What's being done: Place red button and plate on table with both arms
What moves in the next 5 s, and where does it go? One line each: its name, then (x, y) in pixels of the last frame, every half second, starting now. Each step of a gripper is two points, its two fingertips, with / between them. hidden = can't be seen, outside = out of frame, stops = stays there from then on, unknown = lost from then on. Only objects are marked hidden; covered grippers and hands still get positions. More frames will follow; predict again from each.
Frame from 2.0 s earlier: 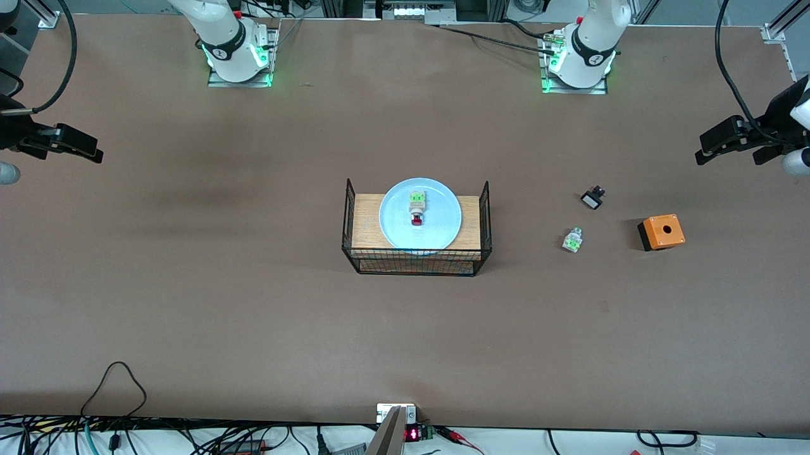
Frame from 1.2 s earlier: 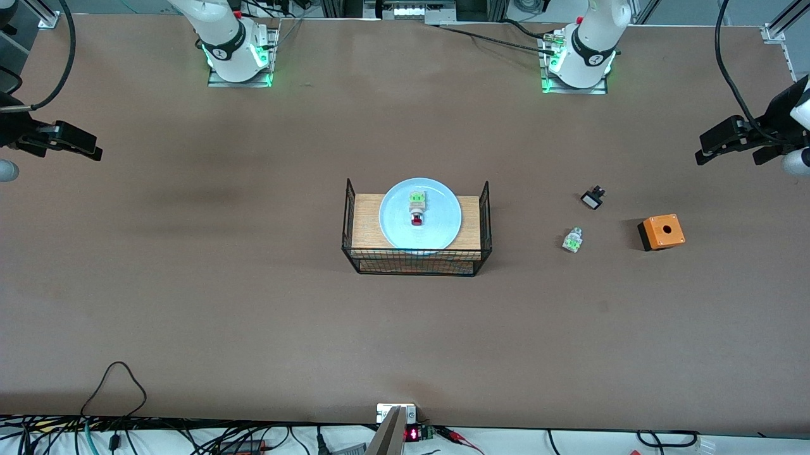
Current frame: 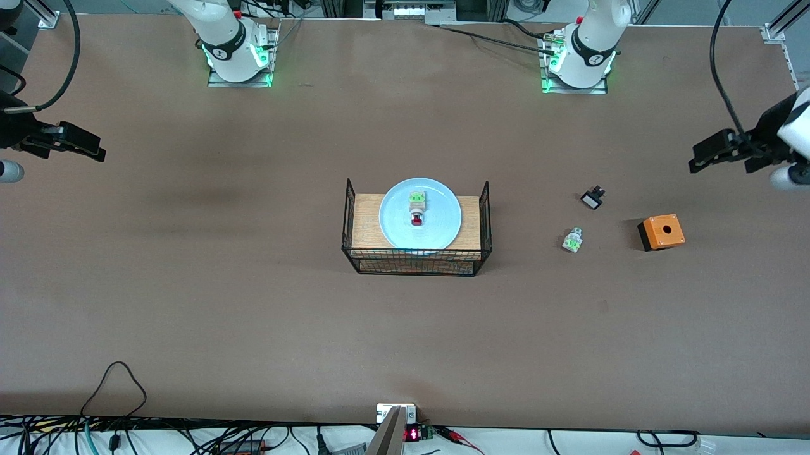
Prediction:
robot's left gripper: (692, 168)/(744, 168) (679, 178)/(730, 179) (626, 172)/(677, 180) (598, 155)/(649, 167) (557, 137)/(607, 155) (521, 115)/(567, 138) (477, 129)/(515, 155) (463, 152)/(501, 179) (424, 176)/(460, 202) (410, 198)/(445, 221) (406, 204)/(440, 225)

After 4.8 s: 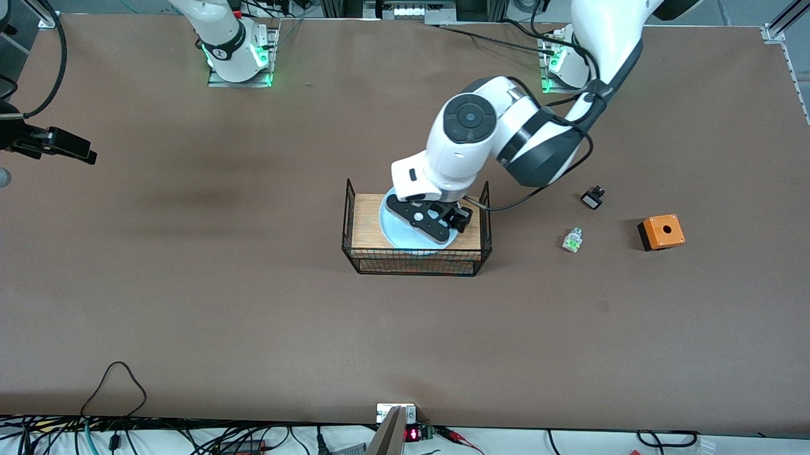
red push button: hidden hidden hidden hidden hidden hidden hidden hidden hidden (425, 161) (453, 162)
robot's left gripper: (411, 205)/(445, 227) (401, 201)/(434, 221) (402, 203)/(434, 223) (402, 206)/(434, 225) (403, 207)/(432, 224) (407, 203)/(429, 216) (415, 202)/(429, 210) (412, 196)/(428, 204) (414, 176)/(431, 184) (420, 157)/(438, 165) (447, 153)/(467, 161)

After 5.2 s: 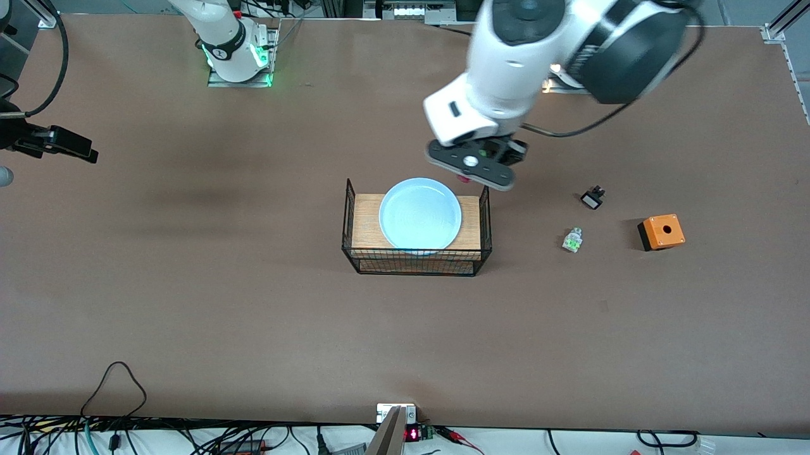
red push button: (467, 163) (557, 167) (647, 170) (717, 174) (717, 177) (718, 181) (700, 203) (669, 228) (645, 245) (636, 262) (633, 283)
robot's left gripper: (465, 157)/(485, 165) (553, 165)/(575, 174) (656, 166)/(679, 175) (712, 162)/(735, 171) (711, 164)/(733, 174) (711, 171)/(734, 176) (687, 204)/(709, 206) (663, 224)/(683, 225) (637, 242)/(655, 242) (628, 259)/(644, 259) (627, 286)/(642, 286)

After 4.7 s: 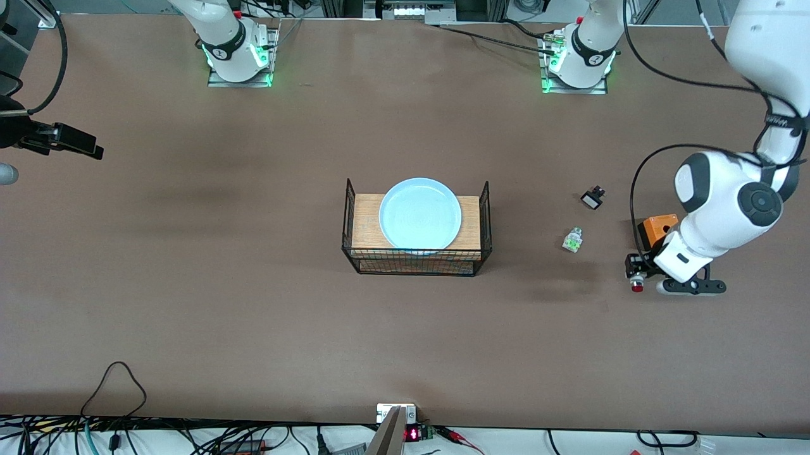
red push button: (637, 277) (630, 289) (630, 290) stops
robot's left gripper: (629, 274)/(645, 275) (623, 288)/(638, 288) (622, 290)/(637, 290) (624, 292)/(639, 292) (616, 294)/(635, 295) (634, 303)/(671, 304) (671, 273)/(715, 273) (685, 260)/(732, 259) (681, 223)/(730, 221) (686, 192)/(734, 192) (693, 165)/(745, 168)
robot's right gripper: (50, 150)/(99, 154) (53, 151)/(101, 155) (67, 151)/(116, 153) (129, 142)/(173, 144) (242, 173)/(280, 187) (330, 190)/(361, 212) (369, 191)/(394, 216) (374, 192)/(398, 218) (378, 190)/(402, 216) (386, 187)/(406, 207) (389, 191)/(401, 205)

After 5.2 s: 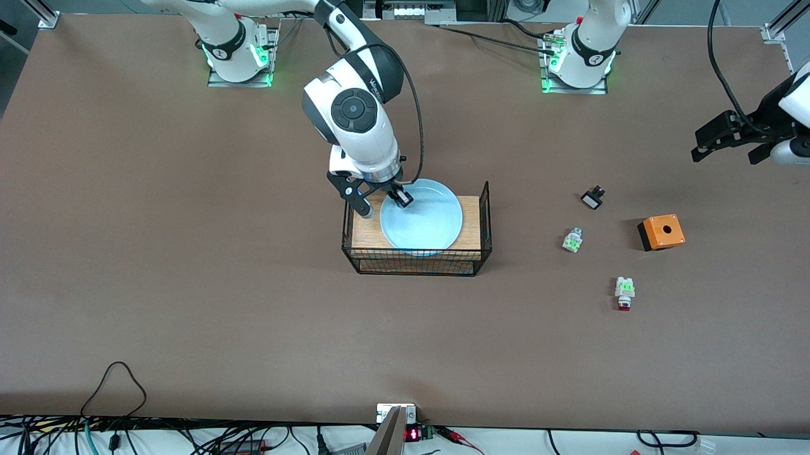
light blue plate: (421, 217) (428, 217) (427, 216) (416, 204) (344, 201) (254, 213) (186, 206) (196, 206) (207, 203) (212, 201) (214, 205)
robot's left gripper: (695, 158)/(747, 160) (699, 156)/(752, 159) (695, 152)/(750, 156) (697, 151)/(752, 156) (716, 147)/(772, 154) (708, 148)/(762, 148) (694, 153)/(745, 154) (697, 154)/(749, 154) (705, 165)/(758, 165) stops
robot's right gripper: (389, 192)/(400, 204) (394, 196)/(397, 199) (399, 191)/(399, 191) (387, 171)/(387, 172) (303, 173)/(304, 174) (212, 195)/(213, 195) (131, 193)/(132, 194) (145, 200)/(146, 200) (169, 200)/(170, 200) (172, 195)/(174, 195) (145, 194)/(166, 197)

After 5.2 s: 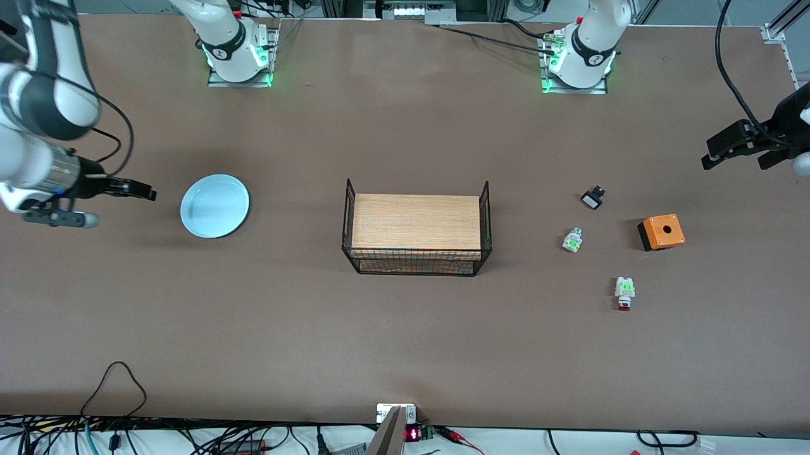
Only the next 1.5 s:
robot's right gripper: (120, 193)/(152, 196) (92, 188)/(133, 191) (33, 168)/(80, 174) (26, 164)/(76, 168)

